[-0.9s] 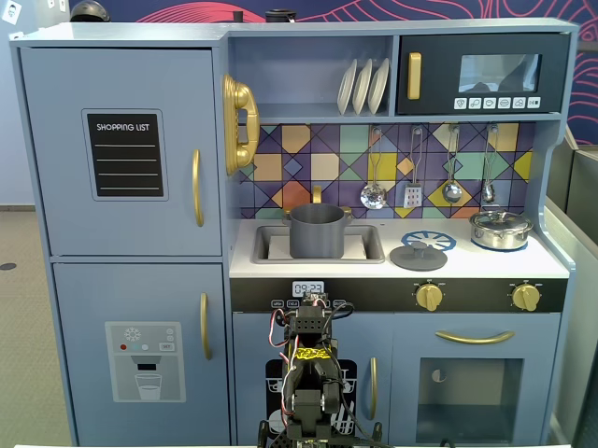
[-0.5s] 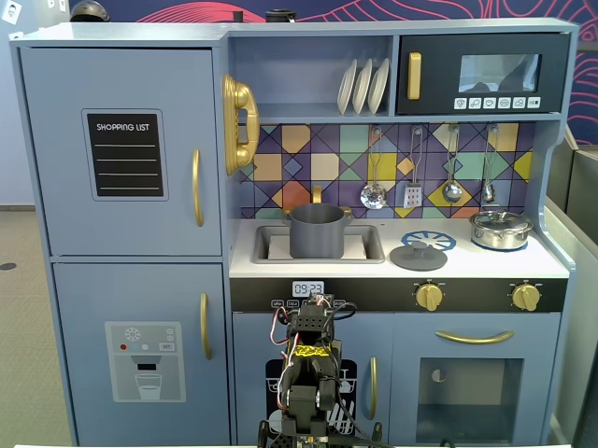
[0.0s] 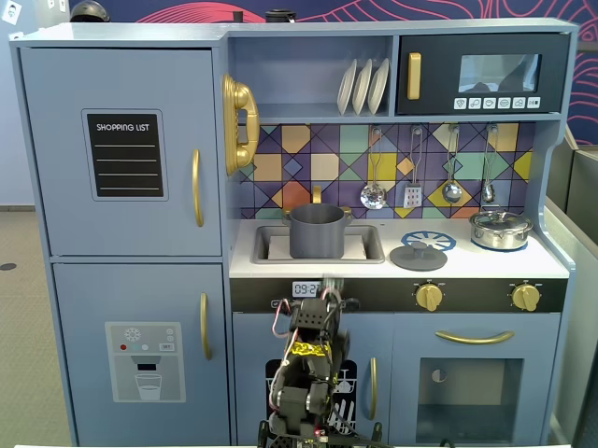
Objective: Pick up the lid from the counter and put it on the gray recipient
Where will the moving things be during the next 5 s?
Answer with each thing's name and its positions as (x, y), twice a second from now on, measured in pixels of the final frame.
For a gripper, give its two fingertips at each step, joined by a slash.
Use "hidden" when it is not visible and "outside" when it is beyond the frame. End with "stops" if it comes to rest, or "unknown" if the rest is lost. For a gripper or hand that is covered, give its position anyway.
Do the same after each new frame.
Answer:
gray round lid: (418, 257) (418, 257) (418, 257) (418, 257) (418, 257) (418, 257) (420, 257) (418, 248) (392, 224) (343, 199) (326, 202)
black robot gripper: (340, 301)/(331, 301) (376, 230)/(357, 245) (409, 247)/(386, 254) (425, 250)/(406, 252) (434, 248)/(413, 249) (435, 248)/(414, 249) (432, 248)/(416, 249) (424, 240)/(414, 240) (398, 216)/(389, 216) (349, 192)/(340, 192) (331, 194)/(322, 194)

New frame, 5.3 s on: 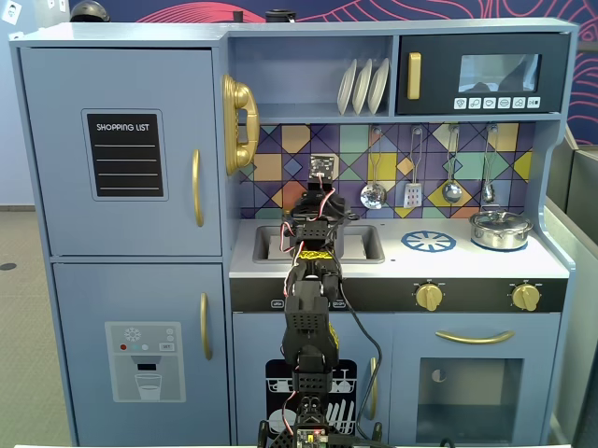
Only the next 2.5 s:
black robot gripper: (325, 200)/(316, 200) (323, 203)/(313, 203) (326, 203)/(312, 204) (328, 203)/(310, 205) (322, 240)/(309, 241) (318, 312)/(313, 312)

